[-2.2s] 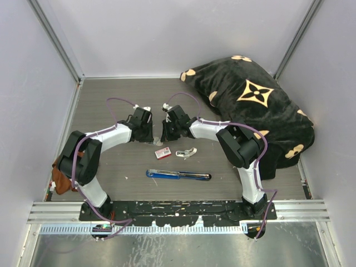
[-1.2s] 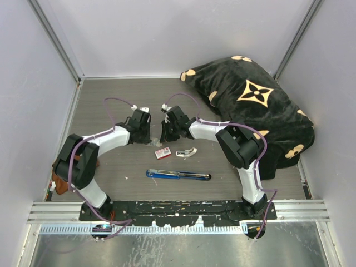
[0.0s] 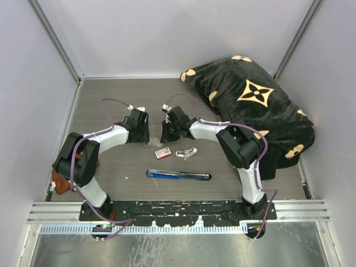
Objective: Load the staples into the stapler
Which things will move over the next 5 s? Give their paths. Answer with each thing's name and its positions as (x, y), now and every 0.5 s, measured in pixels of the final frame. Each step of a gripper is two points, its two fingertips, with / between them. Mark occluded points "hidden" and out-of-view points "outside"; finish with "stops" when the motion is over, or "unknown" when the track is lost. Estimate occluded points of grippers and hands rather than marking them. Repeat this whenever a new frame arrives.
silver staple strip: (149, 142) (149, 142) (149, 142) (150, 141) (150, 138) (151, 135) (151, 134) (151, 132) hidden hidden hidden
robot's left gripper: (143, 140)/(148, 139) (144, 139)/(147, 139) (144, 139)/(146, 139) (149, 140)/(150, 140) (147, 135)/(148, 134) (148, 132)/(149, 132) (148, 130)/(149, 130) (148, 130)/(149, 129) (144, 134)/(151, 127) (140, 150)/(148, 146) (143, 167)/(149, 164)
robot's right gripper: (162, 142)/(162, 142) (162, 142)/(162, 141) (164, 141)/(164, 141) (165, 141)/(165, 141) (163, 131)/(169, 129) (155, 134)/(163, 131) (151, 137)/(158, 134) (150, 134)/(154, 132) (151, 135)/(153, 134) (167, 155)/(169, 153) (167, 176)/(168, 174)

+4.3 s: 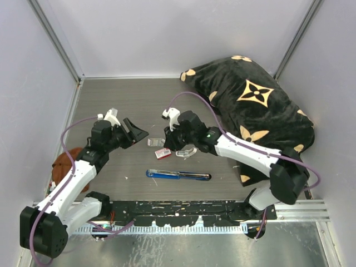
robot's left gripper: (139, 138)/(148, 133) (141, 164)/(148, 161) (143, 168)/(149, 166) (137, 165)/(143, 163) (137, 166)/(143, 164) (137, 166)/(143, 164) (141, 169)/(147, 168) stops
robot's right gripper: (165, 146)/(167, 144) (168, 173)/(169, 170) (166, 175)/(167, 173) (164, 173)/(165, 171) (162, 174)/(163, 171) (163, 175)/(163, 172) (164, 175)/(164, 172) (162, 174)/(162, 171) stops

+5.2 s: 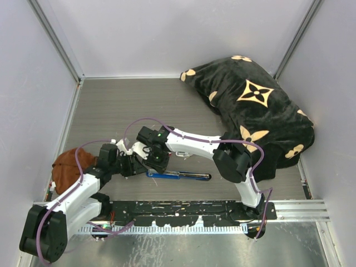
robot's left gripper: (142, 171)/(147, 169) (141, 172)/(147, 171) (142, 172)/(148, 171) (143, 171)/(149, 169) (145, 171)/(151, 170) (147, 168)/(152, 167) (142, 161)/(149, 160) (151, 151)/(154, 146) (155, 152)/(157, 149) (155, 156)/(157, 153) (156, 156)/(157, 153)
robot's right gripper: (161, 174)/(161, 171) (161, 174)/(161, 172) (161, 174)/(161, 172) (161, 173)/(161, 171) (162, 173)/(163, 171) (158, 171)/(159, 168) (161, 165)/(162, 162) (159, 159)/(159, 156) stops

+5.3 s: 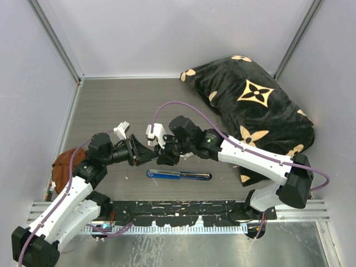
silver staple strip: (156, 159) (156, 159) (156, 159) (157, 160) (159, 158) (160, 156) (160, 156) (160, 156) (161, 155) (162, 156) (168, 161)
robot's left gripper: (156, 156)/(158, 154) (157, 156)/(158, 155) (157, 157)/(157, 156) (157, 157)/(157, 156) (159, 155)/(159, 154) (160, 152)/(160, 151) (160, 152)/(160, 151) (160, 152)/(160, 151) (160, 152)/(160, 151) (160, 152)/(161, 149) (150, 151)/(154, 146)
robot's right gripper: (157, 163)/(158, 159) (157, 162)/(158, 159) (158, 163)/(159, 158) (162, 163)/(165, 152) (168, 167)/(172, 154) (163, 163)/(167, 150) (162, 160)/(165, 151) (161, 159)/(163, 152) (161, 158)/(163, 151) (161, 156)/(163, 153) (170, 161)/(171, 158)

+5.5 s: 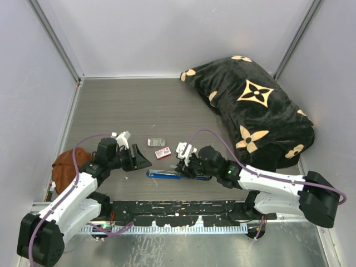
silver staple strip: (174, 166) (167, 167) (161, 167) (160, 169) (159, 171) (158, 171) (158, 171) (158, 170) (157, 170) stops
robot's right gripper: (175, 168)/(176, 166) (170, 167)/(171, 164) (163, 168)/(164, 165) (163, 171)/(163, 168) (163, 172)/(163, 170) (163, 172)/(163, 170) (162, 171)/(162, 168) (160, 170)/(161, 167) (160, 170)/(160, 168) (160, 171)/(161, 168) (157, 169)/(158, 167)

